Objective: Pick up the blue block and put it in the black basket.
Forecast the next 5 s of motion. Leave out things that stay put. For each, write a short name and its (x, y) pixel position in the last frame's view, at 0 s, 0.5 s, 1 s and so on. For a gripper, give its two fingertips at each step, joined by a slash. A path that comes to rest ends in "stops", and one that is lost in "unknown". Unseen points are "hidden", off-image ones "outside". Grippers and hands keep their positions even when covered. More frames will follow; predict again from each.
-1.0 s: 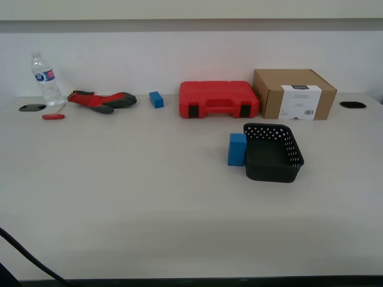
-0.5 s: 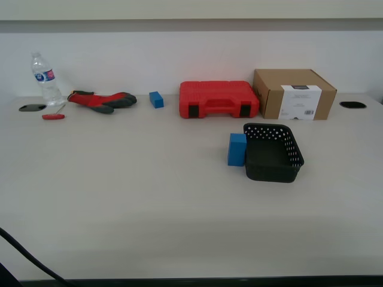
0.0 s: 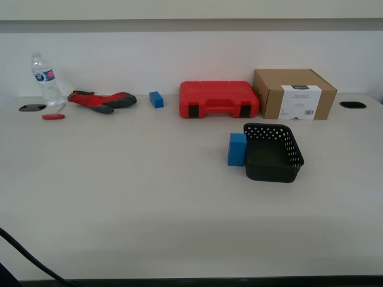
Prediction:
blue block: (237, 149) (237, 149) (237, 149) (237, 149) (237, 149) (243, 150) (252, 150) (261, 151) stops
robot's left gripper: outside outside (215, 107)/(215, 107) (231, 120)/(233, 122) (229, 131)/(238, 151) (234, 133)/(238, 142) (267, 124)/(271, 134) (267, 132)/(274, 143) (283, 115)/(287, 119) (296, 99)/(296, 99) (297, 98)/(297, 98)

